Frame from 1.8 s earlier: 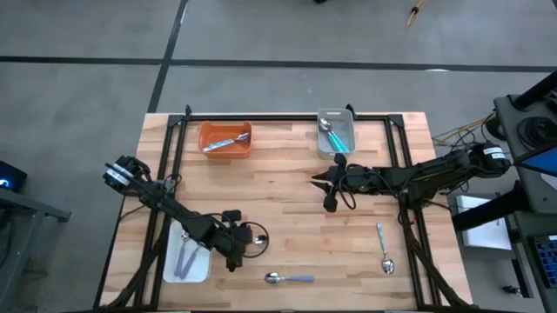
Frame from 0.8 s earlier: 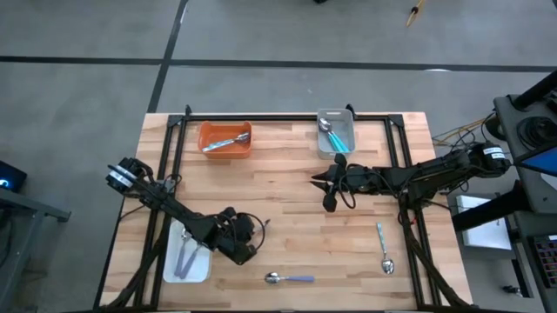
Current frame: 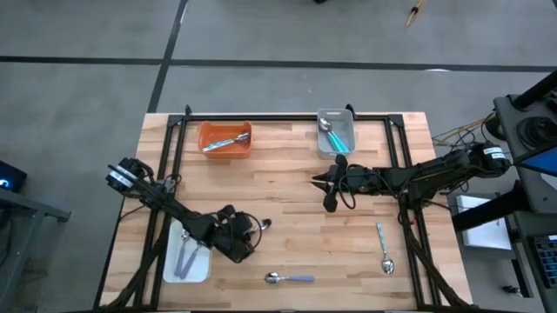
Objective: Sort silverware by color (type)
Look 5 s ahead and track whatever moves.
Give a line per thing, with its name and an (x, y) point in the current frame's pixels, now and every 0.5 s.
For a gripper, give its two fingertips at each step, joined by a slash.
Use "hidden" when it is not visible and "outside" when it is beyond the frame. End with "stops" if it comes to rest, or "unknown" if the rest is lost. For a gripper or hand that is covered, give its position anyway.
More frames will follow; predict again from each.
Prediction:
robot's left gripper: (251, 226)/(254, 231) (252, 225)/(254, 229) (254, 225)/(255, 225) (260, 229)/(260, 229) (248, 233)/(249, 234) (252, 226)/(254, 235) (256, 222)/(259, 231) (258, 222)/(258, 223) (265, 222)/(265, 222) (263, 217)/(263, 217) (260, 223)/(260, 223)

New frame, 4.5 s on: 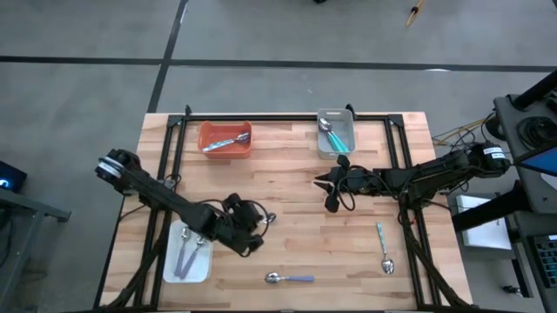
purple-handled spoon: (256, 226) (255, 226) (256, 226) (257, 224) (259, 221) hidden (265, 202) stops
robot's left gripper: (263, 217)/(263, 217) (260, 223)/(260, 223) (262, 218)/(264, 225) (262, 217)/(265, 224) (263, 218)/(263, 218) (270, 216)/(270, 216) (270, 220)/(270, 220) (271, 213)/(271, 213) (267, 202)/(267, 202) stops

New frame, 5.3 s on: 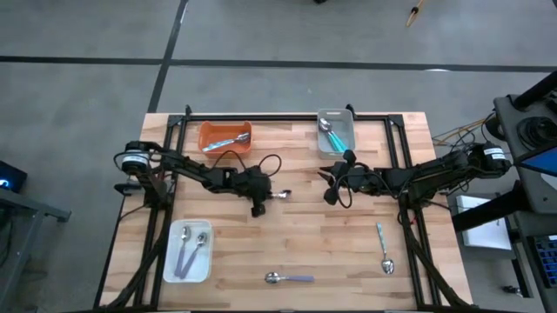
purple-handled spoon: (269, 196) (271, 195) (272, 194) (272, 194) (271, 194) (271, 196) (272, 197) (272, 197) (272, 198) (274, 204) (274, 207)
robot's left gripper: (270, 196)/(270, 197) (276, 191)/(276, 192) (277, 196)/(277, 196) (279, 190)/(279, 190) (271, 190)/(271, 190) (269, 194)/(269, 194) (273, 195)/(273, 195) (258, 187)/(258, 187) (256, 198)/(256, 198) (257, 210)/(257, 210) (261, 215)/(261, 215)
robot's right gripper: (317, 172)/(319, 169) (319, 173)/(320, 170) (319, 173)/(321, 170) (313, 172)/(314, 170) (301, 177)/(301, 177) (286, 200)/(286, 199) (290, 193)/(290, 192) (292, 185)/(292, 184) (292, 185)/(292, 184) (294, 195)/(294, 195) (296, 211)/(296, 211)

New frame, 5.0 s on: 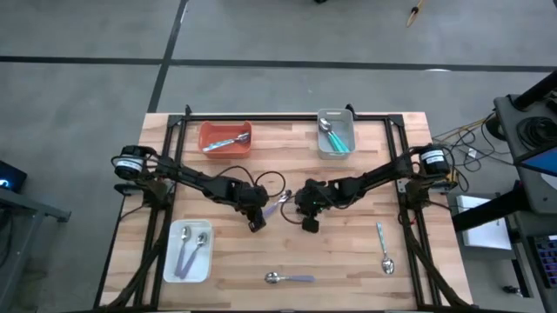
purple-handled spoon: (274, 207) (275, 207) (275, 207) (275, 207) (275, 207) (275, 207) (275, 208) (248, 223) (222, 238) (185, 243) hidden
robot's left gripper: (261, 215)/(261, 215) (263, 214)/(263, 214) (274, 209)/(274, 209) (275, 209)/(276, 212) (275, 202)/(279, 210) (274, 205)/(275, 207) (275, 205)/(276, 206) (273, 209)/(274, 211) (225, 236)/(226, 237) (184, 246)/(185, 246) (188, 245)/(190, 246)
robot's right gripper: (296, 211)/(296, 211) (290, 194)/(290, 193) (300, 195)/(300, 194) (300, 196)/(300, 196) (299, 197)/(299, 196) (298, 196)/(298, 196) (298, 196)/(298, 196) (299, 196)/(299, 196) (298, 191)/(298, 190) stops

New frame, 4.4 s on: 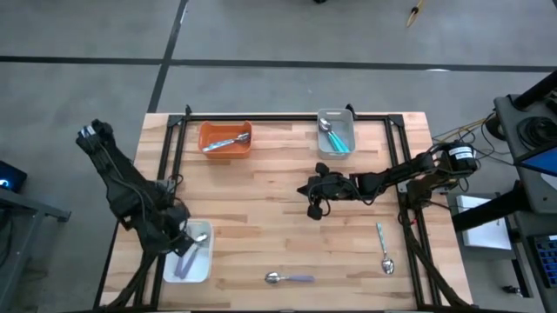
spoon with light blue patterned handle: (384, 249) (384, 249) (384, 249) (384, 249) (384, 249) (384, 249) (384, 249) (384, 249) (384, 249) (384, 249) (373, 240)
robot's left gripper: (186, 245)/(188, 246) (187, 244)/(189, 245) (190, 246)/(194, 249) (208, 239)/(212, 243) (239, 209)/(240, 214) (260, 203)/(259, 208) (271, 179)/(271, 184) (271, 173)/(272, 178) (272, 173)/(273, 177) stops
robot's right gripper: (296, 191)/(297, 190) (296, 191)/(297, 190) (296, 191)/(297, 190) (297, 192)/(297, 191) (303, 200)/(303, 199) (323, 213)/(324, 212) (367, 231)/(367, 230) (382, 235)/(383, 235) (380, 234)/(386, 230) (374, 231)/(381, 227) (368, 228)/(369, 227)

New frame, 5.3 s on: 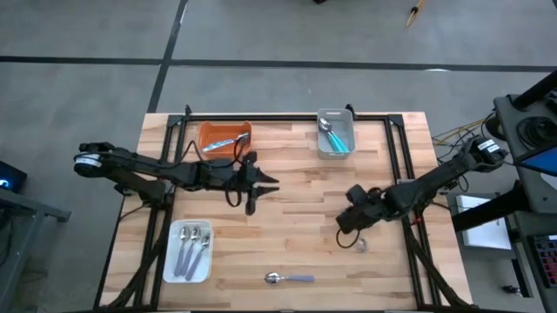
spoon with light blue patterned handle: (357, 230) (335, 195) (320, 185) (311, 193) (307, 198) (306, 199) (305, 198) (304, 202) (316, 217) (325, 229) (325, 229)
robot's left gripper: (279, 182)/(279, 187) (275, 185)/(275, 189) (276, 181)/(276, 187) (291, 194)/(288, 203) (312, 205)/(305, 213) (311, 192)/(304, 200) (309, 191)/(304, 197) (308, 188)/(302, 194) (301, 186)/(300, 186) (302, 203)/(302, 203) (298, 182)/(298, 182)
robot's right gripper: (346, 215)/(347, 214) (318, 177)/(319, 176) (316, 184)/(316, 183) (319, 198)/(320, 197) (317, 208)/(317, 206) (313, 214)/(313, 213) (308, 212)/(308, 212) (303, 214)/(303, 213) (303, 198)/(303, 198) (310, 190)/(310, 189) (302, 221)/(302, 221)

